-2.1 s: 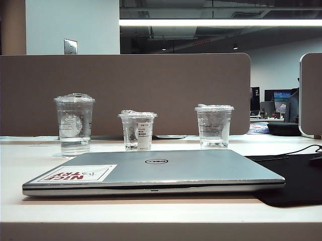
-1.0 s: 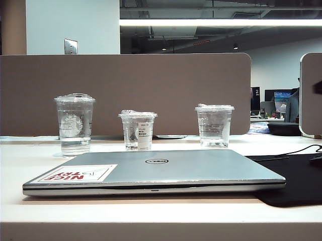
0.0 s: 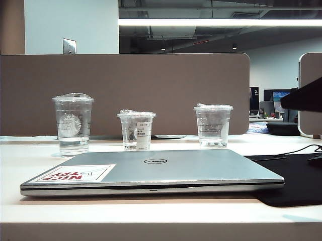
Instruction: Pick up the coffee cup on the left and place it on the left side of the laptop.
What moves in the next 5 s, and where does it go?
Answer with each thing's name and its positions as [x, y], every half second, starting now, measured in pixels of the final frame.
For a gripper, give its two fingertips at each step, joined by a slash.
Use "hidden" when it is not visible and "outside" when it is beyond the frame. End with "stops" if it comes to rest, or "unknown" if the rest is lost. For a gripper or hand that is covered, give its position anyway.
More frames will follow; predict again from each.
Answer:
tall clear plastic coffee cup: [74, 125] [74, 125] [74, 125] [75, 125] [76, 125] [76, 125] [76, 125] [75, 124] [75, 120] [68, 116] [54, 119]
robot's left gripper: outside [8, 101]/[47, 99] [42, 143]/[72, 143] [58, 150]/[84, 150] [64, 149]/[90, 152] [66, 145]/[91, 148] [68, 144]/[92, 146] [70, 143]/[90, 145] [73, 141]/[92, 143] [62, 132]/[81, 134] [49, 144]/[70, 146]

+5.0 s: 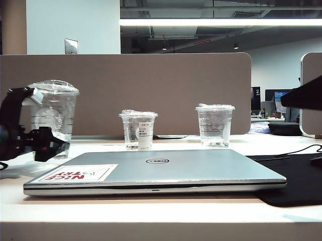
tall clear plastic coffee cup: [53, 119] [43, 123] [40, 125] [40, 127] stops
robot's left gripper: [48, 144]/[69, 146] [32, 152]/[56, 154] [33, 153]/[57, 155] [32, 159]/[56, 161] [25, 166]/[57, 170] [9, 157]/[43, 160] [14, 107]/[20, 107] [16, 63]/[18, 62] outside outside outside
robot's right gripper: [281, 100]/[281, 100] [282, 94]/[282, 94] [280, 94]/[280, 94] [279, 92]/[279, 92] [279, 92]/[279, 92] [279, 92]/[279, 92] [280, 87]/[280, 87] [285, 67]/[285, 67] [290, 69]/[290, 69] outside outside

